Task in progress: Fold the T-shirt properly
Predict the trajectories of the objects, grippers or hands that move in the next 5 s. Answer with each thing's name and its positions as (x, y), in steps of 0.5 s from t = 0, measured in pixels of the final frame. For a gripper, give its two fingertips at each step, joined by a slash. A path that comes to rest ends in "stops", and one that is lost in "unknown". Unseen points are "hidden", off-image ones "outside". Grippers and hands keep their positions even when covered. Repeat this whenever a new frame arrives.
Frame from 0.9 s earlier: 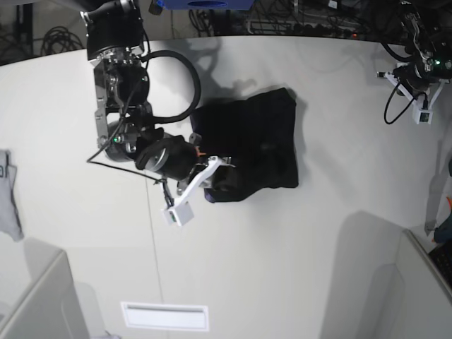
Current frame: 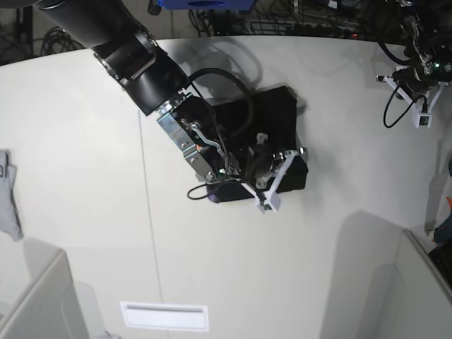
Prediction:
black T-shirt with orange print: (251, 146) (251, 146) (251, 146) (240, 141) (257, 114) (262, 121) stops
robot's left gripper: (397, 96)/(397, 96) (358, 141)/(338, 138) (295, 148)/(269, 147) (271, 143)/(269, 142) (279, 146)/(279, 143) (262, 155)/(263, 151) (260, 155)/(261, 152) (258, 231)/(256, 188) (341, 199)/(341, 199) (413, 88)/(413, 88) outside
robot's right gripper: (289, 169)/(289, 169) (208, 197)/(208, 197) (185, 177)/(185, 177) (150, 175)/(150, 175) (117, 159)/(117, 159) (100, 144)/(100, 144) (99, 149)/(99, 149) (99, 148)/(99, 148) (89, 122)/(89, 122) (54, 62)/(54, 62) outside

